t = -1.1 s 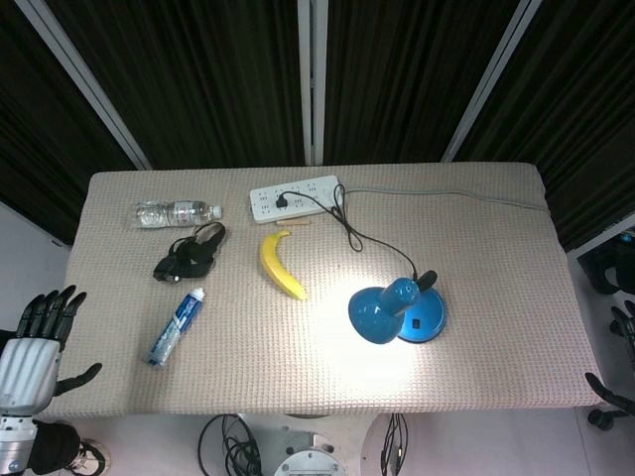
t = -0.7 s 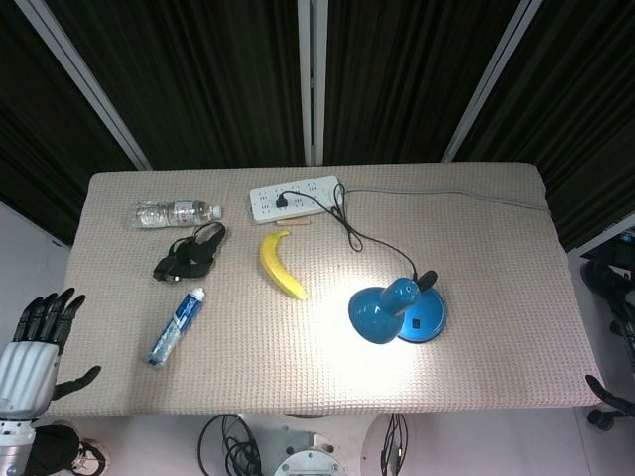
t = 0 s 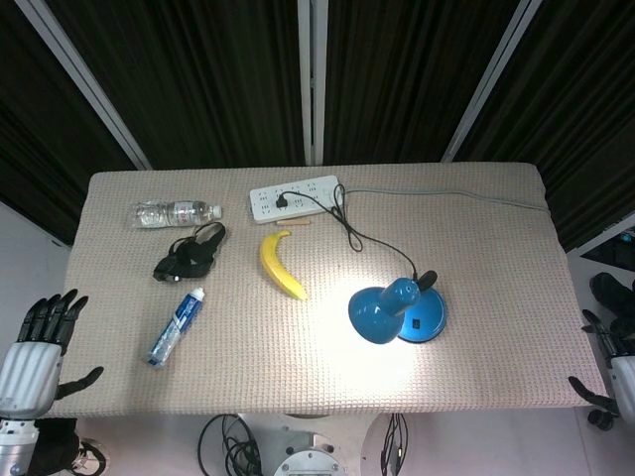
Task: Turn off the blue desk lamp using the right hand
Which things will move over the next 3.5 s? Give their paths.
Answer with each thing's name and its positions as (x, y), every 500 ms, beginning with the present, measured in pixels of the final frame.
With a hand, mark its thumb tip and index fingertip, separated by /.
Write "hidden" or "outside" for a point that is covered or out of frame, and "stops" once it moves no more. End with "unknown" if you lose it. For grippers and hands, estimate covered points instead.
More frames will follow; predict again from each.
right robot hand: (570, 378)/(583, 310) (530, 363)/(515, 315) (480, 363)/(456, 325) (449, 356)/(427, 322) (440, 355)/(415, 322) (440, 353)/(415, 321) (444, 351)/(419, 318) (459, 348)/(437, 311)

